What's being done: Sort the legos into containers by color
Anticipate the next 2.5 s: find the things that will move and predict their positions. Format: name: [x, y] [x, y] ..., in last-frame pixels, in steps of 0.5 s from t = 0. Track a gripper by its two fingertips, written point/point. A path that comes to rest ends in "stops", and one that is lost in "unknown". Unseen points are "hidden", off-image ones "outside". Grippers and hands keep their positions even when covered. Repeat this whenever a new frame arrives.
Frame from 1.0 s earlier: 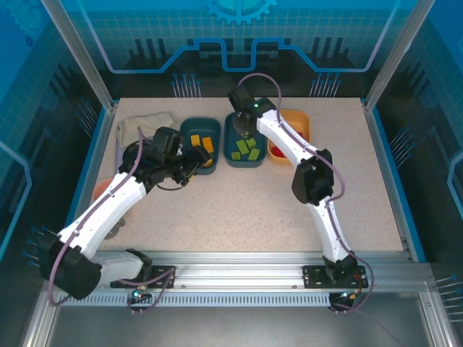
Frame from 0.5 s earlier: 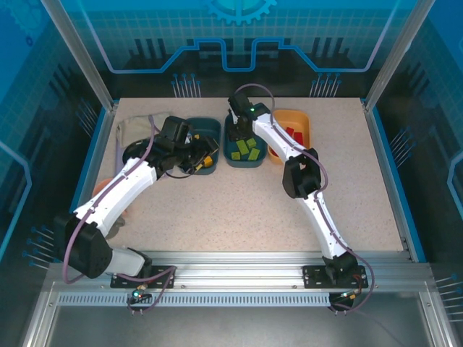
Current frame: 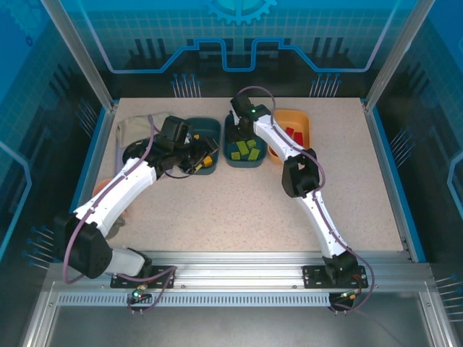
yellow lego brick: [197, 166] [192, 166] [189, 161] stops
robot's left gripper: [203, 162]/[215, 149] [199, 162]/[211, 148] [184, 167]/[197, 154] [172, 175]/[194, 160] [139, 162]/[167, 159] [146, 167]/[170, 163]
robot's right gripper: [230, 139]/[241, 138] [232, 128]/[245, 126] [270, 157]/[285, 155] [281, 176]/[308, 173] [312, 160]/[341, 161] [306, 169]/[331, 168]

